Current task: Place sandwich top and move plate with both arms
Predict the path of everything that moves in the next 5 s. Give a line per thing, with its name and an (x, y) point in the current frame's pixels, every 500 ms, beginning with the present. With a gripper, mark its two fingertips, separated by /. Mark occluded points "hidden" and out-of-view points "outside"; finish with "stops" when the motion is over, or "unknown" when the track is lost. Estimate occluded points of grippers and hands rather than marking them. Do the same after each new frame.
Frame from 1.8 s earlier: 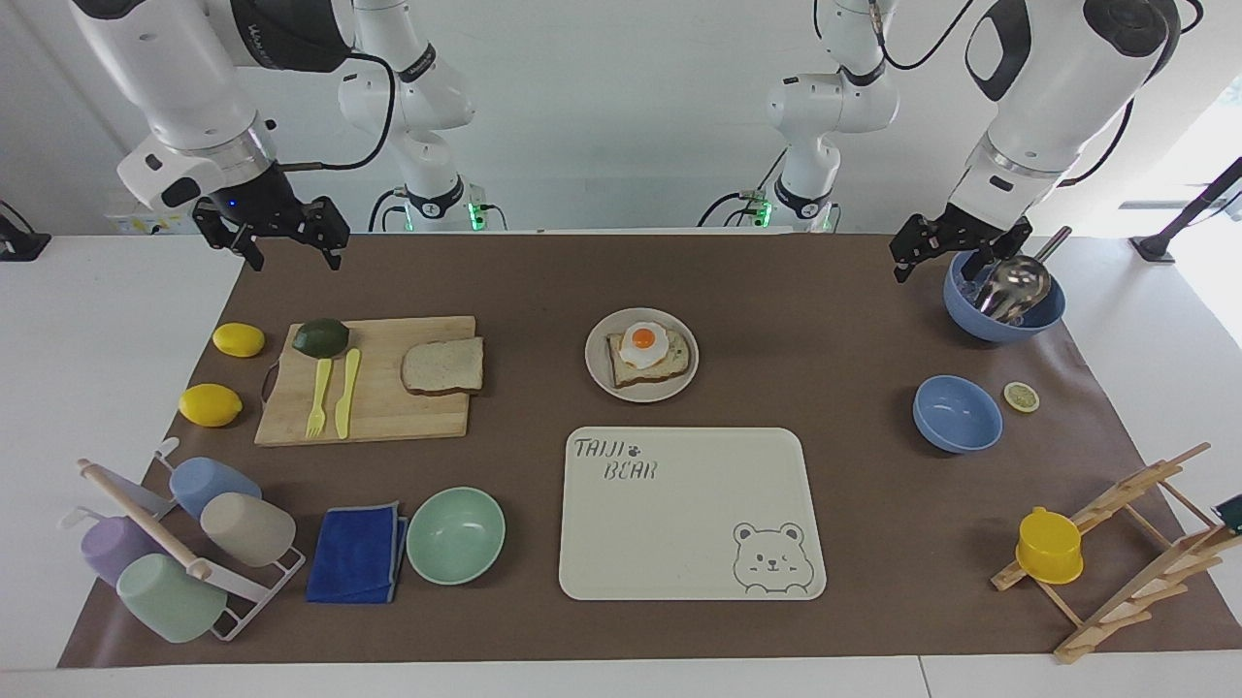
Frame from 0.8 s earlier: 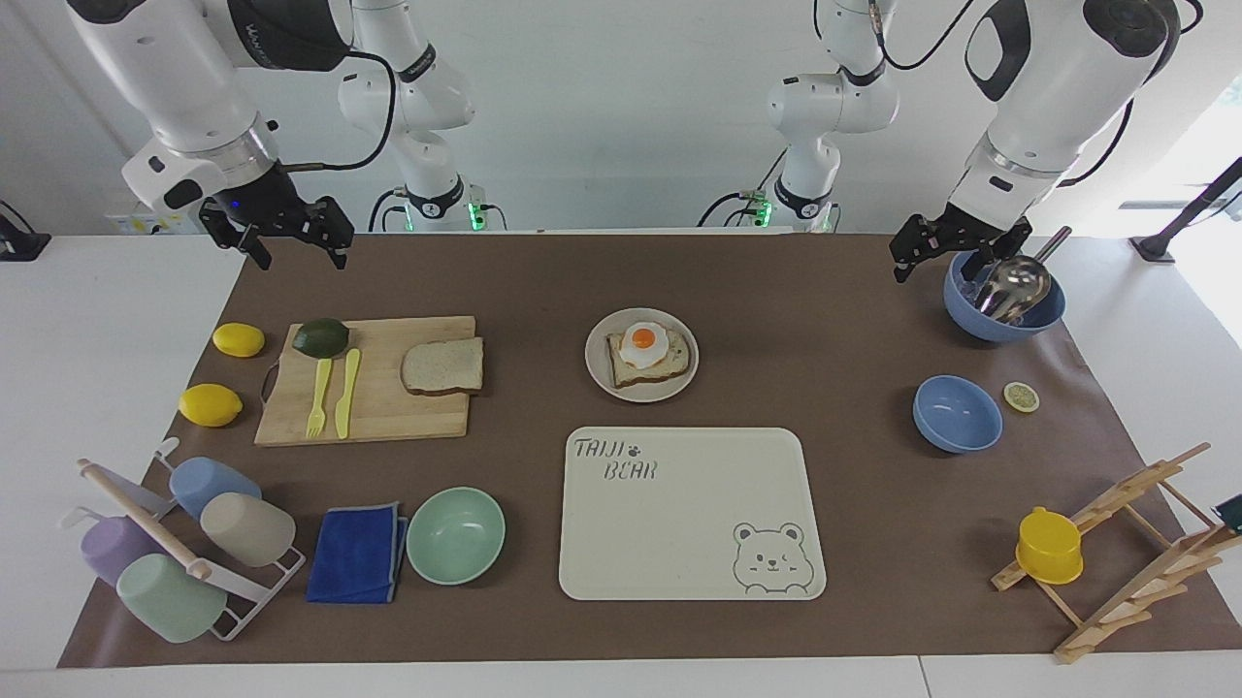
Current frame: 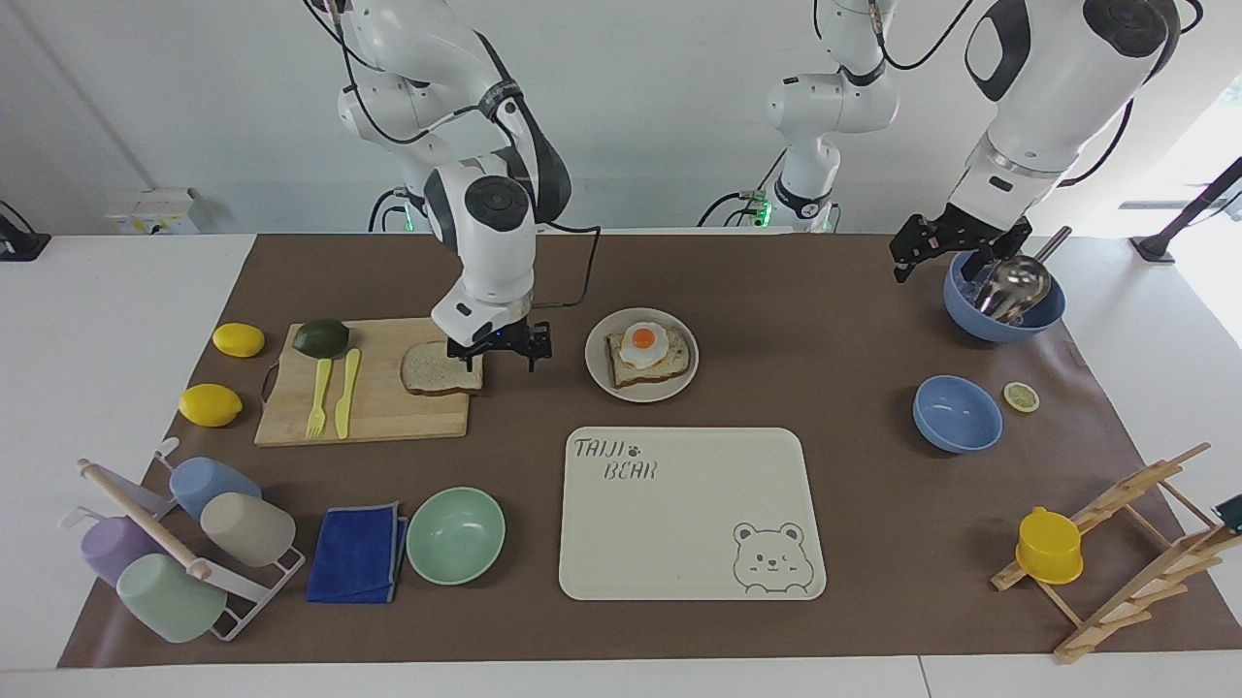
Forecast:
plain bread slice: (443, 366) (443, 366) (443, 366) (446, 366) (509, 362) (610, 356) (637, 349) stops
robot's left gripper: (903, 278)/(966, 275) (903, 278)/(966, 275) (903, 278)/(966, 275) (903, 278)/(966, 275) (903, 278)/(966, 275) (903, 278)/(965, 275) (903, 278)/(965, 275) (903, 278)/(966, 275) (857, 299)/(917, 297) (739, 332)/(789, 333) (704, 340)/(751, 343)
robot's right gripper: (471, 367)/(527, 368) (465, 374)/(515, 381) (451, 369)/(494, 376) (472, 361)/(484, 362) (534, 346)/(539, 346) (640, 338)/(644, 338) (673, 318)/(679, 318) (656, 330)/(701, 326) (516, 318)/(582, 320) (338, 283)/(411, 285) (310, 258)/(382, 258)

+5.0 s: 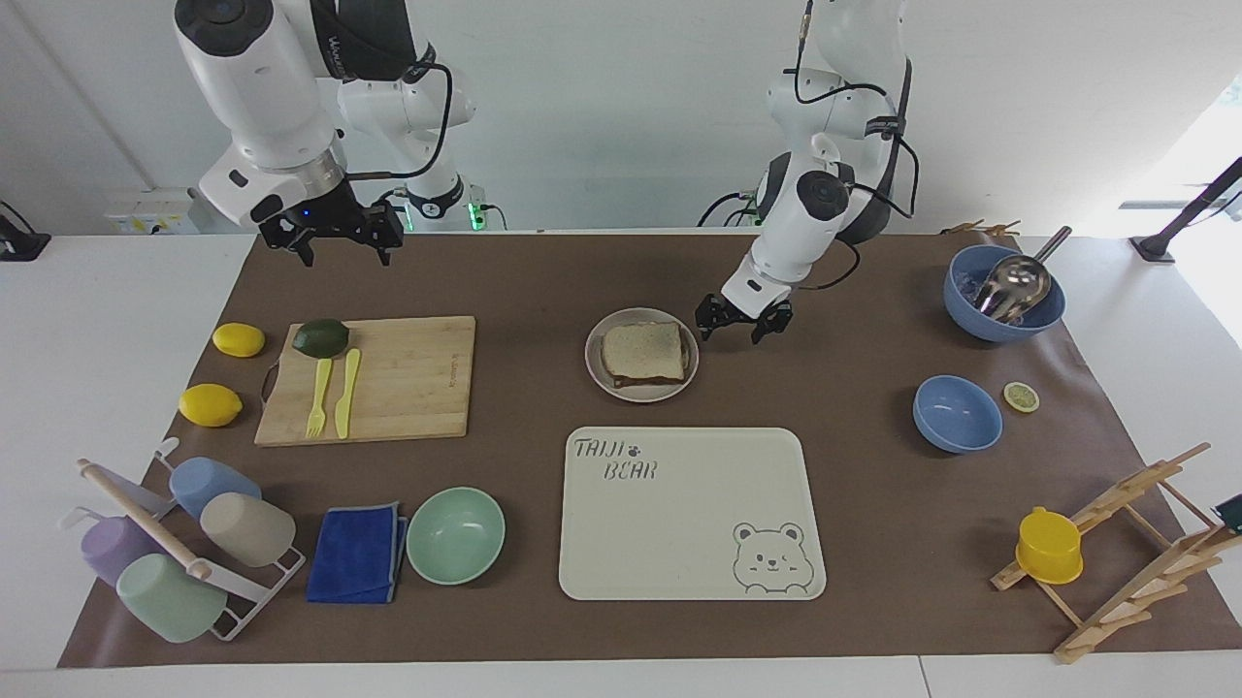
plain bread slice: (642, 351) (642, 351) (642, 351) (642, 351) (642, 351) (639, 351) (645, 364) (663, 432) (688, 494) (697, 515) (697, 516)
round beige plate: (642, 355) (642, 355) (642, 355) (642, 355) (642, 355) (640, 355) (647, 365) (663, 427) (687, 486) (695, 507) (695, 508)
bread slice with fried egg: (648, 355) (648, 355) (648, 355) (648, 355) (648, 355) (646, 355) (651, 363) (666, 424) (689, 481) (697, 501) (697, 502)
robot's left gripper: (705, 340)/(751, 343) (691, 346)/(732, 349) (688, 349)/(721, 351) (688, 355)/(712, 356) (689, 355)/(701, 356) (688, 356)/(691, 356) (695, 361)/(698, 361) (732, 407)/(734, 407) (759, 492)/(761, 491) (753, 494)/(770, 492) (835, 452)/(885, 446)
robot's right gripper: (310, 259)/(382, 259) (286, 260)/(358, 262) (263, 260)/(335, 264) stops

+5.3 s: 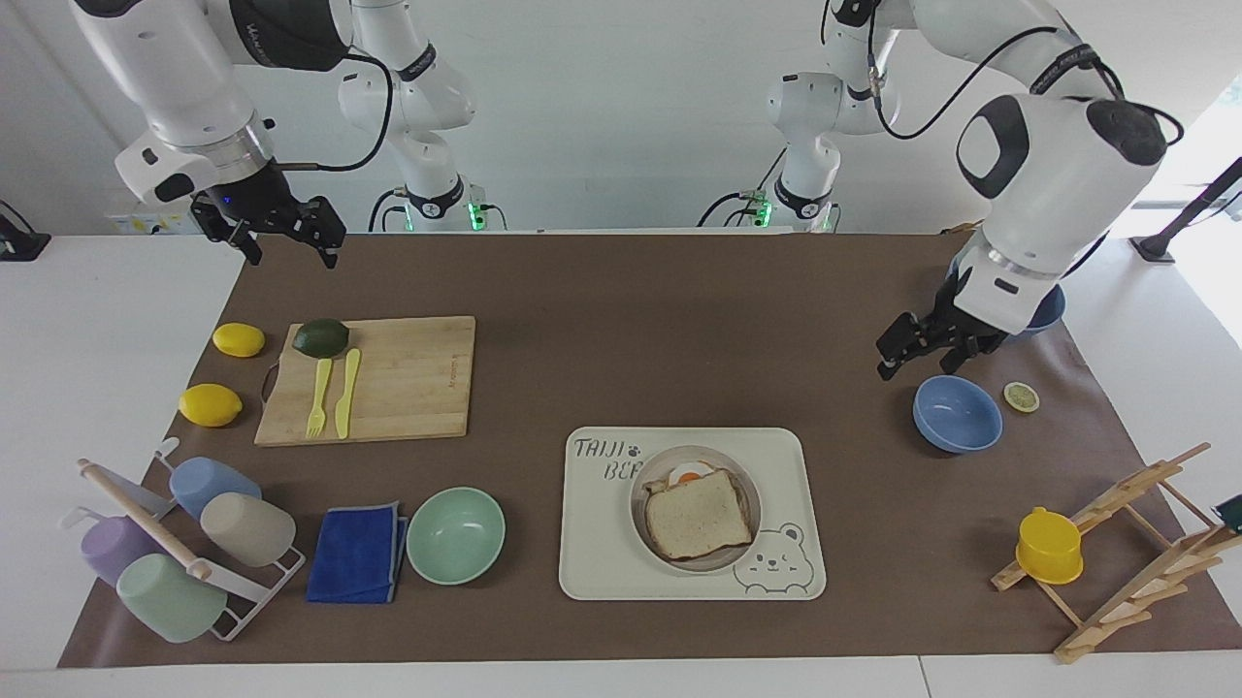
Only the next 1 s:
robot's left gripper: (889, 372)/(947, 366) (910, 254)/(973, 247) (897, 263)/(958, 257)

